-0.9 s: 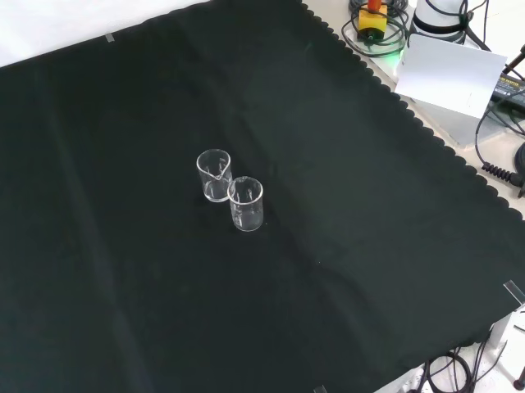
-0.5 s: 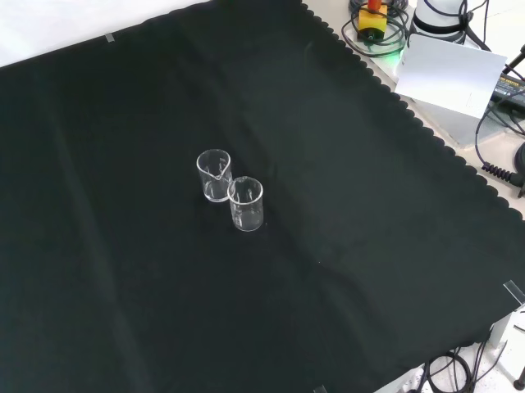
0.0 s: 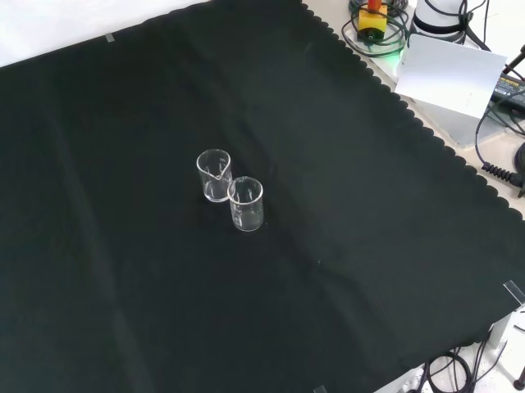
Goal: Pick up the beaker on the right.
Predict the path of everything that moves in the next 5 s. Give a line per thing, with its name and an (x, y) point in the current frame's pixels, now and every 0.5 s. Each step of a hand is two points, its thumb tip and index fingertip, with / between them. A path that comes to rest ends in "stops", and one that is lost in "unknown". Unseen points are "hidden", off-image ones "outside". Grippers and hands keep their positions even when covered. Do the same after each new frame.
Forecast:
white and black robot hand: outside outside outside (226, 21)/(175, 14) (226, 51)/(172, 45) (227, 80)/(170, 77) (227, 106)/(169, 106) (228, 121)/(172, 125) (233, 132)/(178, 139) (236, 141)/(181, 150) (237, 149)/(182, 159)

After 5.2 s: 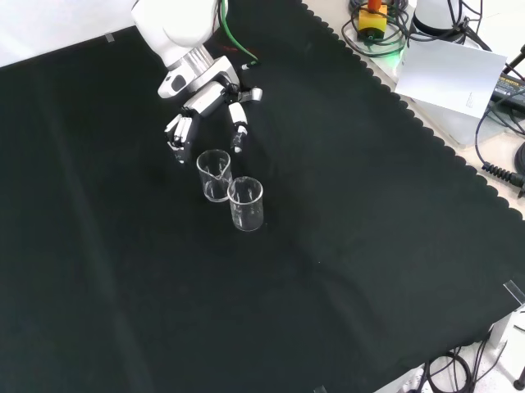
clear glass beaker: (215, 175) (215, 175) (215, 175) (215, 175) (215, 175) (215, 175) (215, 175) (217, 177) (216, 177) (217, 174) (213, 159)
white and black robot hand: (237, 152)/(182, 163) (240, 156)/(183, 167) (240, 159)/(183, 172) (241, 162)/(184, 176) (242, 167)/(186, 181) (241, 170)/(186, 184) (241, 173)/(187, 186) (242, 175)/(190, 189) (241, 177)/(196, 188) (242, 177)/(201, 188) (238, 165)/(196, 172)

